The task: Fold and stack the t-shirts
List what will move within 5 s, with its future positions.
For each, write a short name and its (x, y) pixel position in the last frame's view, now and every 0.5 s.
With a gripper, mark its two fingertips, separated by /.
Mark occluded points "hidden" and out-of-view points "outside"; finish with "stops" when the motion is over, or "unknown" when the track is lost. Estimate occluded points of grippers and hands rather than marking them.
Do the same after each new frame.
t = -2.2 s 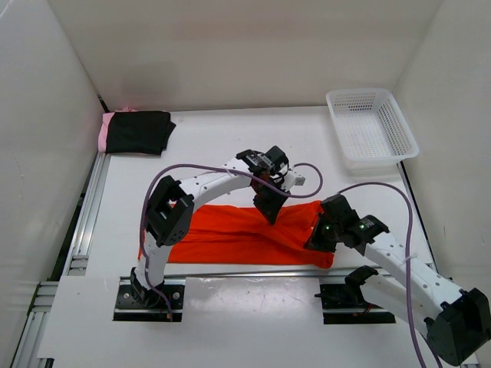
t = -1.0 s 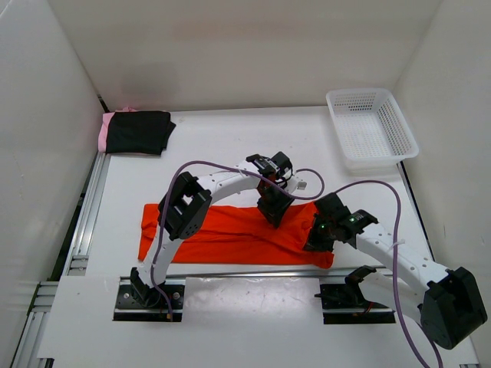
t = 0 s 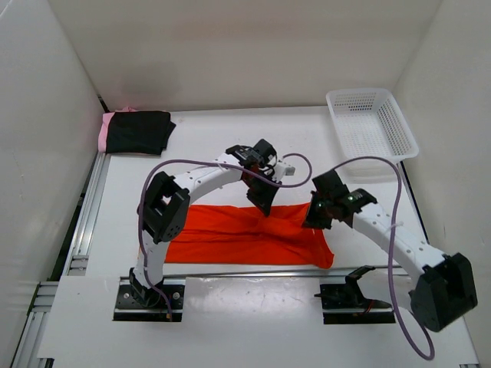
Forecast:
orange t-shirt: (236, 235) (236, 235) (236, 235) (235, 234) (232, 232) (230, 232) (229, 232) (225, 212) (224, 192) (226, 184) (229, 179)
robot's left gripper: (269, 215)/(269, 215) (264, 210)/(265, 211) (244, 199)/(253, 205) (152, 209)/(164, 212) (138, 213)/(150, 216) (138, 212)/(156, 214) (120, 203)/(142, 201) (107, 216)/(128, 212) (111, 217)/(133, 212) (126, 226)/(148, 221) (145, 222)/(167, 218)
robot's right gripper: (303, 225)/(303, 225) (305, 217)/(305, 218) (304, 214)/(311, 217) (298, 237)/(308, 241) (302, 234)/(302, 234) (305, 213)/(314, 216) (306, 208)/(309, 209) (270, 136)/(274, 139) (288, 135)/(291, 138) (289, 150)/(291, 153) (270, 108)/(273, 120)

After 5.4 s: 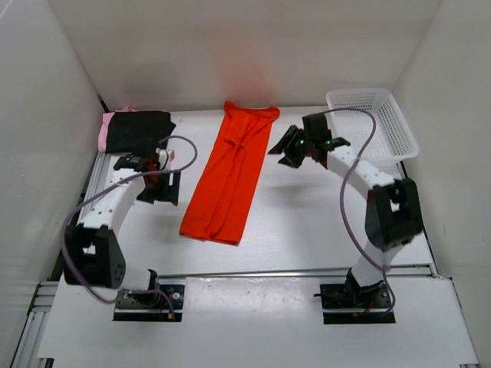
orange t-shirt: (231, 174) (231, 174) (231, 174) (231, 174) (231, 174) (231, 174) (232, 175) (241, 185) (248, 191) stops
robot's left gripper: (156, 202)/(177, 203) (216, 215)/(227, 223) (207, 224)/(216, 231) (210, 222)/(222, 231) (217, 229)/(217, 229) (206, 226)/(206, 226) (200, 223)/(210, 228) (186, 227)/(200, 234) (201, 205)/(220, 218) (207, 233)/(223, 244) (179, 180)/(201, 185)
robot's right gripper: (269, 154)/(278, 162) (254, 227)/(262, 232) (238, 237)/(247, 242) (238, 241)/(239, 241) (239, 240)/(239, 240) (240, 239)/(240, 239) (242, 241)/(242, 241) (266, 250)/(266, 250) (281, 251)/(288, 254) (280, 252)/(288, 254) (282, 246)/(290, 248)

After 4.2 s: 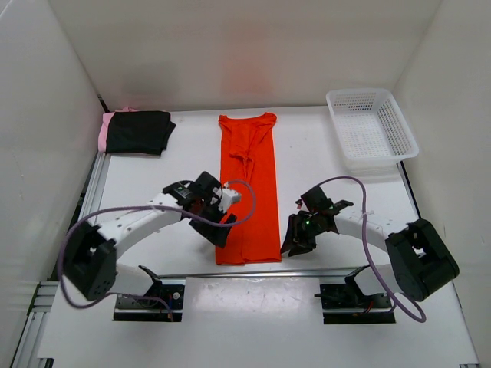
orange t-shirt: (248, 191) (248, 191) (248, 191) (248, 191) (248, 191) (248, 191) (248, 191) (248, 191) (248, 188) (248, 170) (248, 167)
robot's left gripper: (209, 233)/(224, 245) (200, 187)/(221, 196) (174, 209)/(195, 211) (181, 243)/(198, 244) (198, 252)/(215, 259) (207, 257)/(221, 261) (213, 261)/(225, 262) (218, 260)/(219, 260) (217, 254)/(217, 254) (225, 211)/(225, 211) (224, 173)/(224, 173)
robot's right gripper: (281, 251)/(288, 254) (281, 251)/(289, 253) (285, 250)/(293, 253) (278, 249)/(287, 253) (270, 243)/(280, 246) (271, 245)/(280, 249) (273, 249)/(282, 253) (271, 251)/(280, 254) (271, 251)/(271, 251) (270, 198)/(270, 198) (274, 166)/(274, 166)

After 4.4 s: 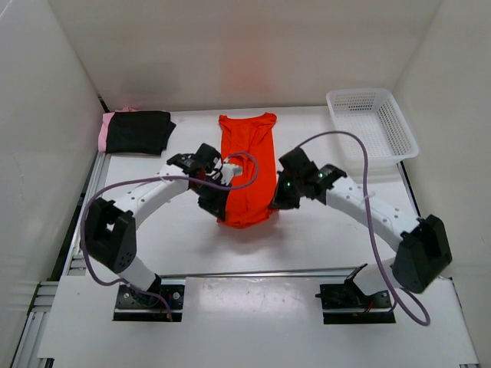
orange t-shirt: (248, 171) (248, 167) (248, 163) (249, 160) (249, 160) (247, 159) (247, 159) (247, 159) (248, 159) (241, 173) (233, 202)
robot's left gripper: (224, 219)/(224, 219) (222, 175)/(222, 175) (223, 171)/(223, 171) (203, 151)/(217, 153) (200, 167)/(211, 168) (200, 179)/(211, 181) (214, 192)/(228, 195) (217, 200)/(227, 201) (222, 200)/(222, 200) (209, 210)/(209, 210) (194, 213)/(194, 213)
robot's right gripper: (270, 207)/(270, 207) (274, 167)/(274, 167) (270, 162)/(271, 162) (283, 153)/(289, 156) (252, 171)/(252, 171) (245, 160)/(245, 160) (261, 155)/(271, 162) (271, 194)/(282, 200) (272, 202)/(272, 202) (271, 207)/(271, 207) (266, 228)/(266, 228)

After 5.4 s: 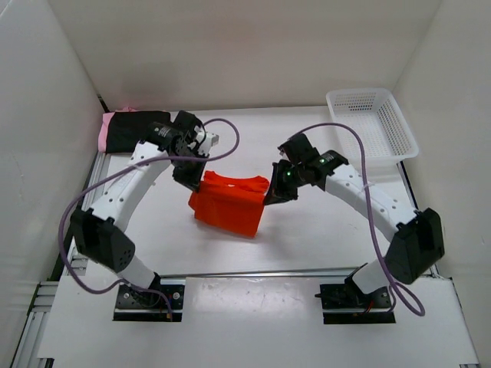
orange t-shirt: (230, 203) (233, 197) (232, 192) (231, 191) (230, 191) (230, 191) (232, 192) (222, 182) (200, 159) (176, 138) (151, 128)
robot's left gripper: (197, 191)/(197, 191) (208, 176)/(208, 176) (202, 172)/(206, 172) (190, 157)/(199, 157) (204, 174)/(212, 175) (186, 173)/(206, 172) (201, 199)/(213, 195) (209, 196)/(210, 196) (176, 163)/(177, 163) (156, 133)/(157, 133) (135, 126)/(135, 126)
robot's right gripper: (264, 203)/(264, 203) (270, 184)/(270, 184) (262, 169)/(268, 173) (271, 165)/(271, 165) (255, 171)/(255, 171) (255, 176)/(264, 180) (250, 198)/(256, 201) (249, 197)/(255, 200) (273, 187)/(280, 190) (276, 190)/(283, 194) (278, 194)/(285, 197)

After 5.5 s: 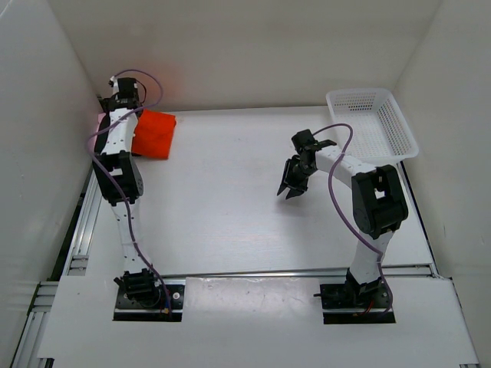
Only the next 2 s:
robot's left gripper: (109, 127)/(121, 126) (88, 134)/(108, 131) (80, 169)/(109, 160) (108, 235)/(136, 225) (113, 242)/(141, 233)
robot's right gripper: (279, 194)/(286, 197) (281, 194)/(289, 198) (293, 202)/(312, 210) (314, 236)/(334, 250) (316, 240)/(335, 255)

